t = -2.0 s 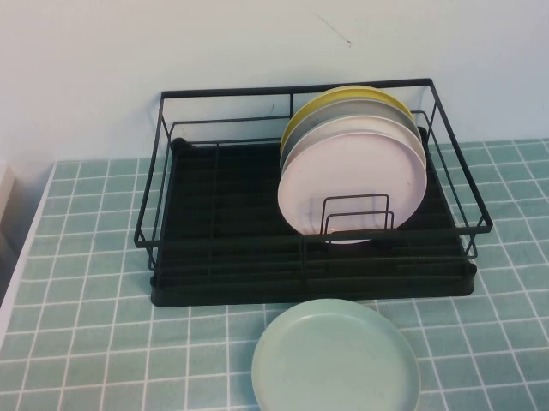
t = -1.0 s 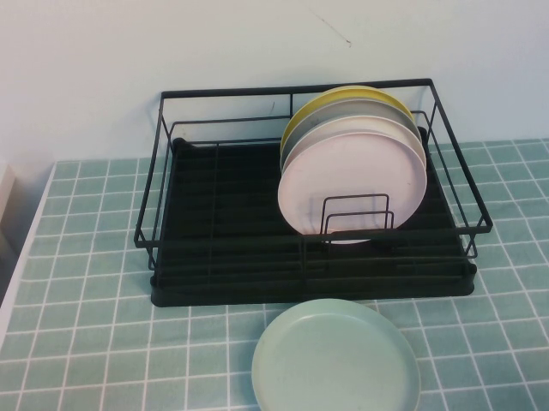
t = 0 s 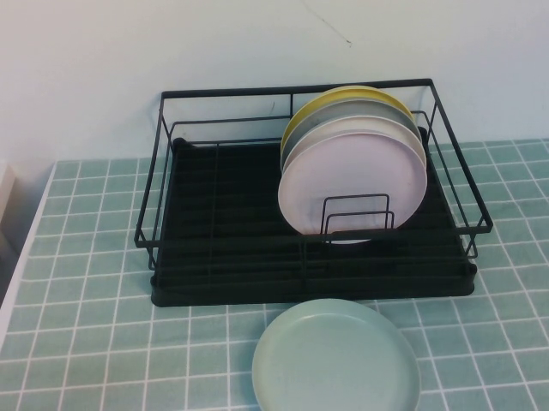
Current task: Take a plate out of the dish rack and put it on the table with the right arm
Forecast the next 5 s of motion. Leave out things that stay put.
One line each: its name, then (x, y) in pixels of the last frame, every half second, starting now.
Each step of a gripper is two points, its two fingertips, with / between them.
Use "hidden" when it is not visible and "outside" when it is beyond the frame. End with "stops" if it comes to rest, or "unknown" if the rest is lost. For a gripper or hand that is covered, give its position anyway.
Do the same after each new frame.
pink plate: (352, 187) (352, 187) (352, 187) (352, 187) (352, 188) (352, 188) (370, 234) (389, 279) (361, 320) (335, 346) (338, 366)
robot's right gripper: outside (462, 133)/(462, 133) (380, 158)/(378, 133) (362, 159)/(362, 135) (375, 129)/(375, 102) (363, 148)/(362, 124) (375, 139)/(375, 132) (477, 84)/(482, 76) (419, 307)/(423, 303) (381, 302)/(385, 296) (387, 280)/(398, 257)

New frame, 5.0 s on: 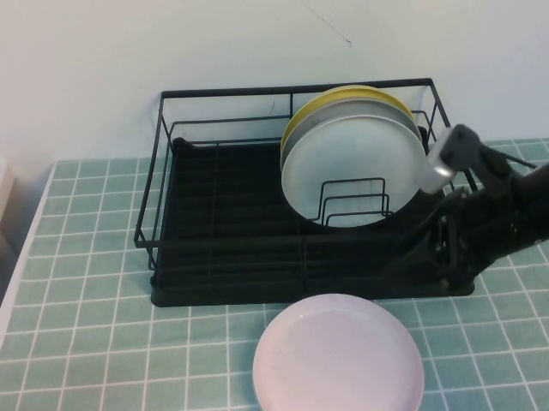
robot's right gripper: (387, 280)/(398, 257) (442, 196)/(443, 195) outside outside outside outside outside stops

